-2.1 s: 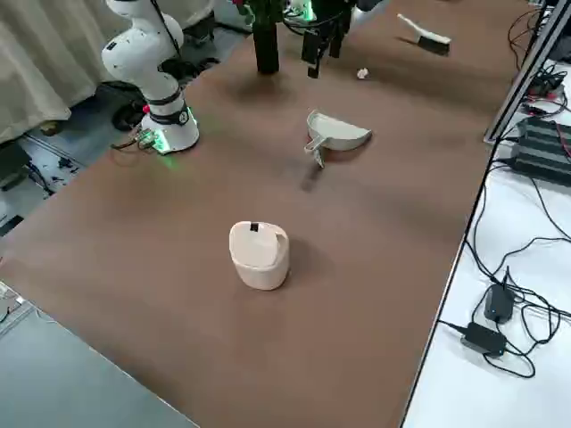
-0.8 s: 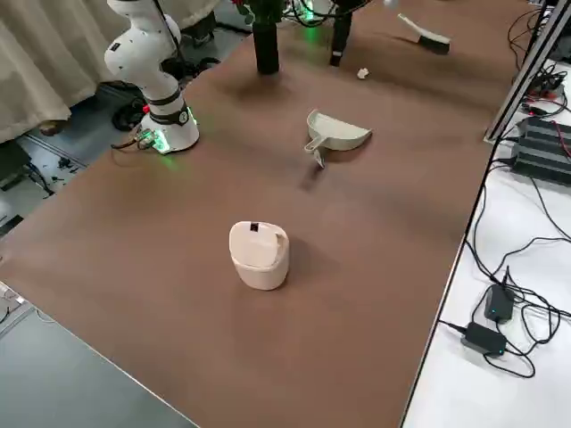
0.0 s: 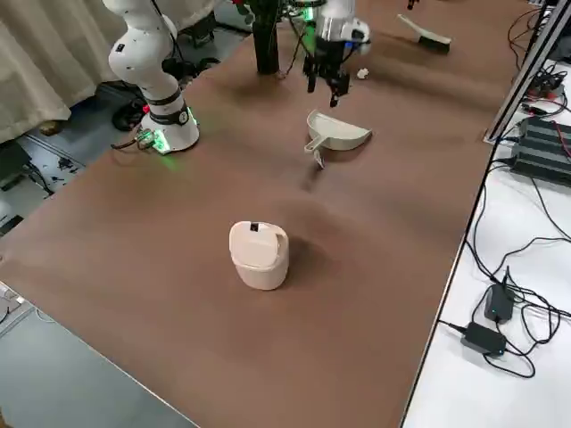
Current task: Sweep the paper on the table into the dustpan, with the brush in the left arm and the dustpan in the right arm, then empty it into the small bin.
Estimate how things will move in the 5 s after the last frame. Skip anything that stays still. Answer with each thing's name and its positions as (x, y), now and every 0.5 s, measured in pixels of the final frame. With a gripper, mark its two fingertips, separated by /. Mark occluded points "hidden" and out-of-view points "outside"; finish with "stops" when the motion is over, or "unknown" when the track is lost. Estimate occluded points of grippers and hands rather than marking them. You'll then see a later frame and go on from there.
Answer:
pale green dustpan: (336, 135) (336, 135) (336, 135) (336, 135) (336, 135) (336, 135) (340, 130) (346, 119) (351, 111) (352, 106) (353, 102)
white brush with black bristles: (428, 37) (428, 37) (428, 37) (427, 36) (424, 32) (420, 27) (405, 32) (383, 43) (364, 52) (360, 53) (355, 55)
robot's left gripper: (410, 7)/outside (404, 20)/(410, 13) (404, 21)/(409, 17) (405, 22)/(408, 18) (408, 21)/(410, 18) (402, 8)/(404, 6) (379, 8)/(381, 5) (357, 16)/(359, 13) (336, 26)/(339, 23) (331, 32)/(332, 29) (323, 39)/(324, 36)
robot's right gripper: (332, 106)/(311, 93) (330, 122)/(307, 112) (331, 134)/(308, 125) (327, 139)/(305, 129) (327, 146)/(306, 136) (322, 147)/(310, 142) (321, 146)/(314, 143) (333, 119)/(325, 117) (336, 113)/(328, 110) (340, 109)/(333, 107) (345, 100)/(337, 98)

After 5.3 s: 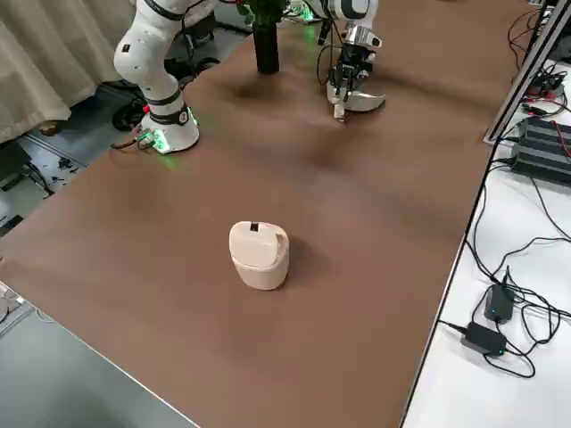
pale green dustpan: (354, 99) (353, 96) (352, 95) (354, 95) (356, 95) (357, 95) (359, 97) (360, 98) (362, 98) (365, 97) (375, 94)
white brush with black bristles: (352, 55) (352, 60) (351, 65) (350, 69) (349, 73) (349, 74) (348, 70) (350, 65) (355, 57) (364, 47) (392, 30)
robot's left gripper: (322, 41)/(323, 38) (319, 50)/(320, 47) (320, 51)/(321, 47) (312, 61)/(313, 58) (315, 64)/(316, 61) (316, 64)/(317, 61) (316, 58)/(318, 55) (316, 50)/(318, 47) (318, 41)/(320, 38) (329, 29)/(332, 25) (362, 6)/(365, 2)
robot's right gripper: (345, 101)/(337, 99) (343, 99)/(335, 97) (343, 99)/(335, 97) (343, 99)/(335, 97) (347, 100)/(339, 98) (349, 100)/(342, 98) (351, 102)/(343, 101) (353, 108)/(346, 106) (355, 115)/(347, 113) (354, 112)/(346, 110) (354, 103)/(346, 100)

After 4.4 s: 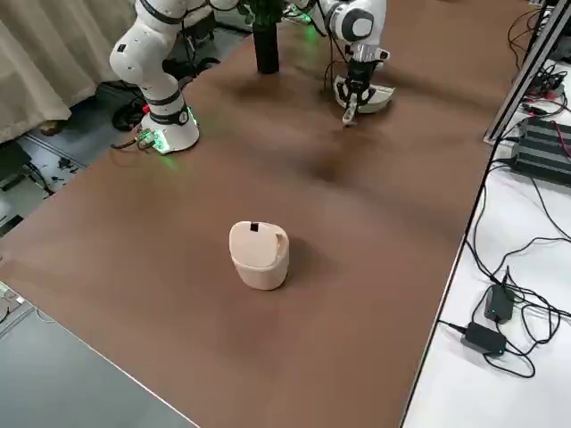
pale green dustpan: (363, 97) (373, 95) (384, 92) (377, 111) (369, 130) (359, 133) (349, 135) (333, 145) (322, 155) (317, 163) (308, 170)
white brush with black bristles: (359, 51) (387, 34) (415, 17) (419, 20) (424, 22) (423, 26) (422, 29) (422, 32) stops
crumpled white paper: hidden hidden hidden hidden (367, 133) (353, 132) (339, 131) (324, 139) (308, 151) (293, 164) (284, 173)
robot's left gripper: (325, 32)/(328, 28) (354, 10)/(357, 6) outside outside outside (401, 3)/(403, 1) (398, 11)/(399, 9) (397, 16)/(399, 14) stops
robot's right gripper: (355, 114)/(347, 112) (354, 104)/(346, 101) (350, 102)/(343, 98) (331, 119)/(328, 111) (314, 126)/(316, 118) (313, 122)/(320, 115) (308, 106)/(318, 102) (303, 99)/(314, 95) (299, 109)/(310, 106) (295, 117)/(306, 112) (288, 119)/(298, 114)

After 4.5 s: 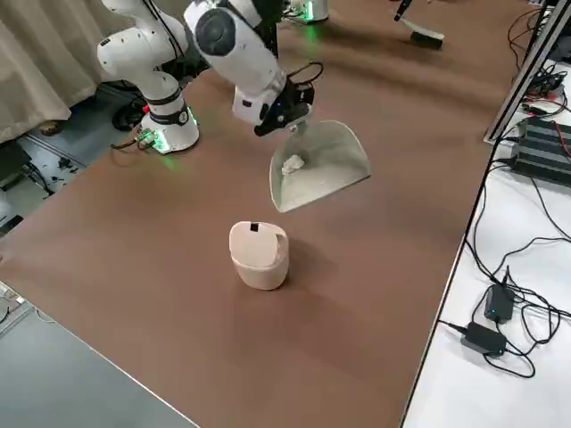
pale green dustpan: (317, 163) (308, 170) (300, 176) (294, 182) (296, 184) (295, 186) (293, 186) (291, 187) (286, 188) (301, 175) (331, 151)
crumpled white paper: (293, 164) (284, 173) (276, 181) (269, 190) (267, 200) hidden hidden hidden hidden hidden hidden
robot's left gripper: (397, 17)/(399, 14) (397, 18)/(399, 15) (398, 18)/(401, 13) outside outside outside outside outside outside stops
robot's right gripper: (295, 117)/(306, 112) (288, 119)/(298, 114) (281, 120)/(292, 117) (287, 126)/(298, 124) (286, 124)/(297, 122) (287, 129)/(299, 127) (282, 128)/(293, 127) (281, 127)/(292, 127) (276, 124)/(287, 124) (279, 123)/(291, 122) (299, 99)/(311, 96)

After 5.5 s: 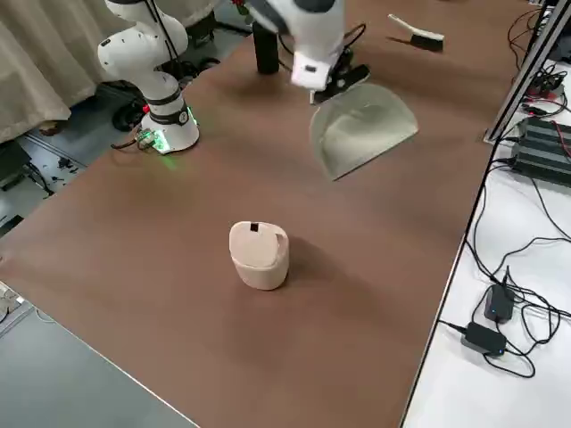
pale green dustpan: (360, 127) (375, 109) (378, 106) (369, 112) (359, 117) (352, 126) (346, 137) (343, 143) (341, 147) stops
robot's right gripper: (321, 85)/(331, 78) (332, 86)/(338, 78) (330, 113)/(329, 106) (329, 131)/(324, 125) (333, 135)/(326, 131) (327, 143)/(320, 139) (328, 146)/(320, 143) (325, 157)/(317, 153) (327, 159)/(315, 154) (338, 143)/(315, 132) (352, 116)/(334, 100)

